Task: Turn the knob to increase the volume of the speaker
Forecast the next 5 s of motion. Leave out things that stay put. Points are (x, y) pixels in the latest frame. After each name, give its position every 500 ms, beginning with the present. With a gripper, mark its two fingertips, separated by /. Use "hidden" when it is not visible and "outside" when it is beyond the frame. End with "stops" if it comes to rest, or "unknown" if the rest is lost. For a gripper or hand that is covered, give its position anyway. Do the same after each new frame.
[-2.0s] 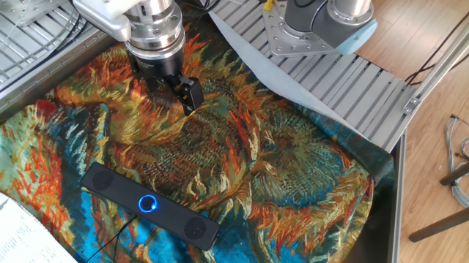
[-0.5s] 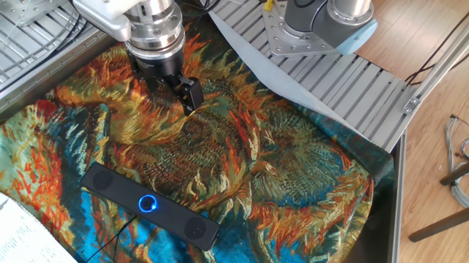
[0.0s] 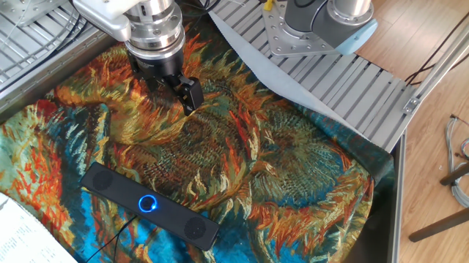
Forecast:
gripper: (188, 110)/(156, 89) (188, 110)/(156, 89) (171, 107)/(170, 106) (162, 118)/(160, 117) (161, 122)/(160, 121) (157, 122)/(156, 121) (157, 120)/(156, 119) (155, 120)/(154, 119) (155, 119)/(155, 118) (154, 122)/(153, 122) (159, 123)/(156, 120)

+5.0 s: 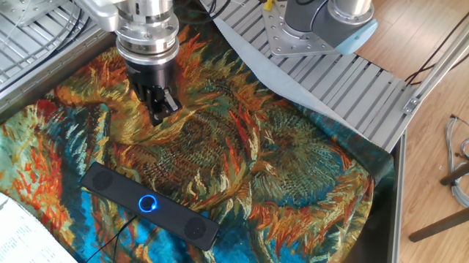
gripper: (158, 123)/(156, 121) (164, 126)/(160, 122) (160, 147)/(153, 141) (149, 170)/(140, 161) (140, 181)/(130, 172) (136, 190)/(124, 179) (137, 191)/(125, 180) (141, 190)/(128, 179) (140, 192)/(127, 181) (150, 198)/(135, 184) (150, 201)/(134, 188)

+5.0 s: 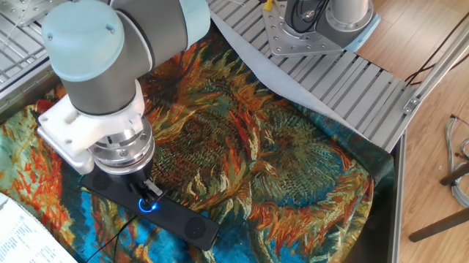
gripper: (150, 202)/(134, 188) (151, 203)/(135, 190) (153, 204)/(138, 192) (153, 204)/(137, 192) (154, 208)/(139, 196) (154, 210)/(139, 198) (154, 210)/(139, 199) (154, 209)/(141, 199) (154, 207)/(143, 199) (154, 208)/(144, 201) (155, 209)/(145, 203)

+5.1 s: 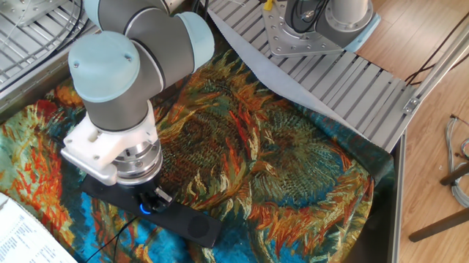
gripper: (154, 209)/(144, 203) (155, 208)/(145, 202) (157, 207)/(146, 202) (160, 199)/(145, 193) (161, 198)/(145, 192) (166, 192)/(148, 188) (163, 190)/(145, 187) (163, 191)/(144, 188) (162, 195)/(142, 192) (161, 198)/(140, 195) (160, 201)/(141, 198)

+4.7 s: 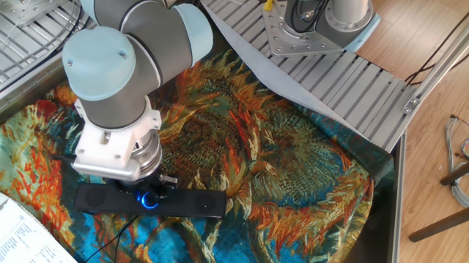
gripper: (160, 199)/(140, 196) (159, 201)/(141, 198) (158, 201)/(143, 198) (157, 202)/(143, 199) (156, 204)/(142, 200) (155, 205)/(142, 201) (155, 205)/(143, 201) (152, 206)/(141, 202) (156, 205)/(144, 202) (158, 201)/(146, 199) (159, 200)/(147, 197)

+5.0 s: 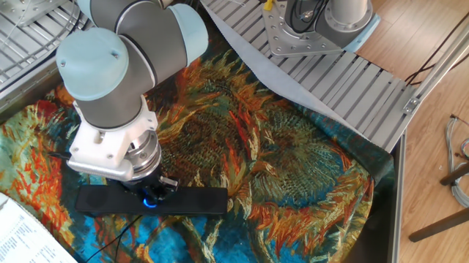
black soundbar speaker with blue-lit knob: (152, 200) (152, 199) (150, 198) (149, 197) (147, 196) (144, 195) (144, 195) (136, 186) stops
gripper: (159, 200)/(147, 197) (158, 198)/(147, 196) (157, 197)/(146, 195) (156, 195)/(145, 195) (153, 194)/(142, 194) (150, 192)/(140, 193) (149, 189)/(137, 190) (157, 175)/(119, 182) (153, 174)/(131, 178) (146, 175)/(128, 175) (141, 170)/(124, 169)

